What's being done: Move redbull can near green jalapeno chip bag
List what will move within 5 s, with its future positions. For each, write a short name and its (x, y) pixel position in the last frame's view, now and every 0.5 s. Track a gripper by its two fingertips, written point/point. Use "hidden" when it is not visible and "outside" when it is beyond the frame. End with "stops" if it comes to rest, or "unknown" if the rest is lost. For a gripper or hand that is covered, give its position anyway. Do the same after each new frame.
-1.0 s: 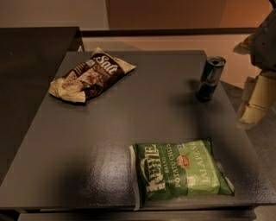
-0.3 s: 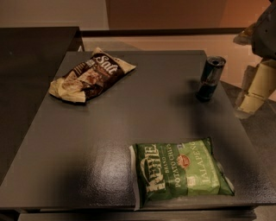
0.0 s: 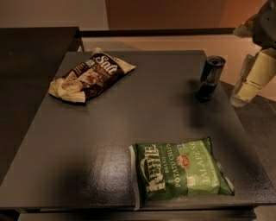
robot gripper: (236, 103)/(234, 32) (229, 93)/(232, 29) (225, 87)/(231, 28) (225, 85)/(232, 30) (224, 86)/(230, 34) (222, 89)/(227, 39) (220, 92)/(224, 44) (216, 92)/(220, 48) (212, 90)/(214, 56) (208, 85)/(212, 62) (206, 85)/(210, 65)

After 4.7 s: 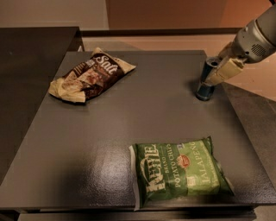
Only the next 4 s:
Red Bull can: (209, 79) (206, 81) (202, 88) (198, 95) (194, 101) (190, 107) (188, 109) (187, 108) (186, 107)
robot gripper: (207, 83)/(212, 64) (205, 85)/(209, 66) (203, 92)/(206, 70) (200, 99)/(203, 75) (197, 104)/(199, 79) (193, 111)/(194, 83) (196, 117)/(190, 81) (201, 123)/(187, 76) (206, 129)/(184, 71)

